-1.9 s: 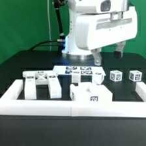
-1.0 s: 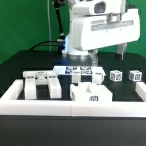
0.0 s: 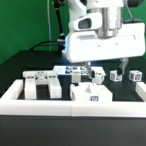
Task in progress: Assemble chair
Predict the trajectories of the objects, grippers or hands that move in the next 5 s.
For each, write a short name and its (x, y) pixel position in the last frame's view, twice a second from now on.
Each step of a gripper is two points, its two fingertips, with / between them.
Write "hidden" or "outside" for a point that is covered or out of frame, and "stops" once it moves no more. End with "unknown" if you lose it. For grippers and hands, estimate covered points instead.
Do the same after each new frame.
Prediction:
white chair seat: (91, 94) (91, 94) (91, 94) (90, 94) (88, 94) (98, 95) (116, 97) (126, 98) stops
gripper: (94, 79)/(117, 77) (92, 90)/(115, 87) (90, 93)/(112, 91) (95, 93)/(108, 91) (101, 92)/(102, 92) (109, 92)/(110, 92) (130, 96)/(132, 96) (141, 96)/(142, 96) (128, 97)/(142, 96) (115, 85)/(139, 83) (94, 74)/(116, 72)

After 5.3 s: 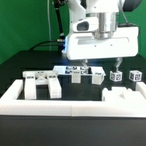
white chair leg: (98, 77) (98, 77) (98, 77) (98, 77) (98, 77) (98, 77) (98, 77) (98, 77) (98, 77) (103, 68) (105, 66)
gripper: (91, 74)/(112, 72) (86, 71)/(107, 72) (84, 72)/(104, 73) (86, 71)/(106, 71) (86, 72)/(106, 72) (87, 76)/(106, 76) (87, 78)/(106, 78) (90, 78)/(105, 79) (94, 79)/(102, 79) (98, 69)/(108, 68) (99, 70)/(109, 70)

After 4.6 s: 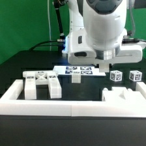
white chair leg: (104, 65) (105, 66) (109, 65) (115, 66) (122, 67) (130, 69) (135, 73) (137, 79) (140, 85) (142, 87) (142, 87)
gripper: (99, 67)/(108, 66) (100, 67)/(110, 66) (104, 64)/(115, 63) (110, 61)/(121, 61) (114, 62)/(126, 62) (126, 63)/(138, 62) (128, 68)/(140, 68) (132, 73)/(143, 73) (135, 77)/outside (137, 80)/outside (133, 81)/outside

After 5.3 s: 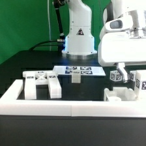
white chair seat: (128, 99) (128, 99) (128, 99) (128, 99) (128, 99) (129, 98) (131, 98) stops
gripper: (130, 81)/outside (131, 72)/outside (131, 74)/outside (132, 79)/outside (130, 80)/outside (137, 79)/outside (139, 79)/outside (143, 79)/outside (139, 77)/outside (135, 78)/outside (135, 80)/outside

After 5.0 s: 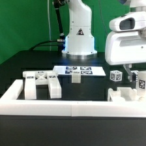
gripper: (135, 80)/outside (141, 80)/outside (140, 80)/outside (141, 80)/outside (142, 80)/outside (138, 79)/outside (137, 80)/outside (136, 82)/outside (143, 81)/outside (140, 81)/outside (140, 81)/outside

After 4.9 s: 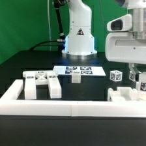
gripper: (140, 81)/outside (142, 80)/outside (137, 79)/outside (136, 80)/outside (135, 82)/outside (140, 82)/outside (141, 82)/outside (141, 81)/outside (143, 81)/outside (138, 80)/outside (135, 82)/outside

